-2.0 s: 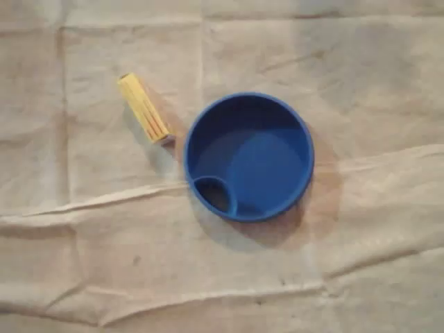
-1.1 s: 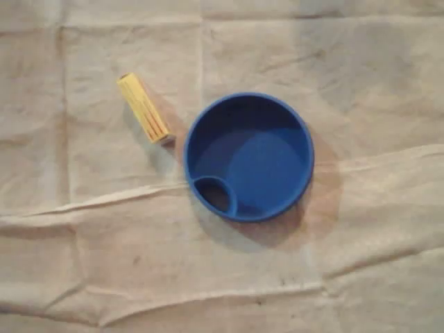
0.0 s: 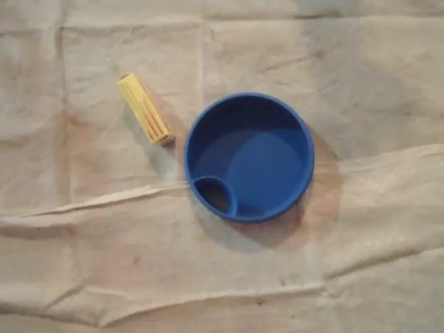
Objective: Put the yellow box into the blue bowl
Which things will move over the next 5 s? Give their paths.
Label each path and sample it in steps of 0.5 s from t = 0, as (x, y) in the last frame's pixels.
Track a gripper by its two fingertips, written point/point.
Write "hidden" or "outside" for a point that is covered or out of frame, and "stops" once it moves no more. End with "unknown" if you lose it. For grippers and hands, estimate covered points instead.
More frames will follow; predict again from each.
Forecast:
black robot gripper: outside outside (224, 19)/(232, 18) (166, 43)/(181, 38) (131, 56)/(168, 42) (95, 70)/(155, 46) (85, 76)/(159, 43) (86, 80)/(161, 46) (94, 88)/(168, 56) (105, 98)/(179, 65) (113, 100)/(185, 67)

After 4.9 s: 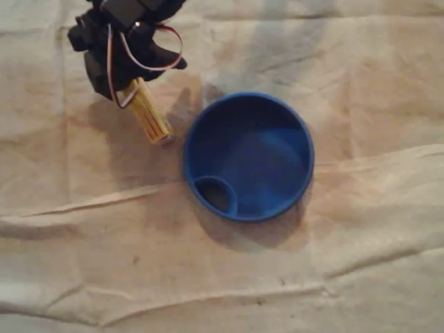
yellow box: (146, 110) (146, 110) (146, 110) (138, 115) (134, 115) (143, 111) (162, 109) (185, 112) (228, 130) (245, 145) (259, 160)
black robot gripper: (113, 100)/(185, 67) (115, 102)/(186, 69) (117, 103)/(186, 71) (116, 102)/(158, 85) (117, 99)/(142, 93) (129, 93)/(153, 90) (154, 87)/(178, 90) (184, 85)/(207, 93) (232, 100)/(254, 114) (250, 113)/(273, 129) (243, 124)/(277, 149)

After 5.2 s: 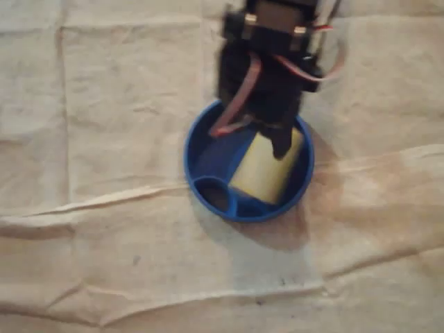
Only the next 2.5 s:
black robot gripper: (239, 128)/(279, 157) (237, 132)/(264, 142) outside outside outside outside

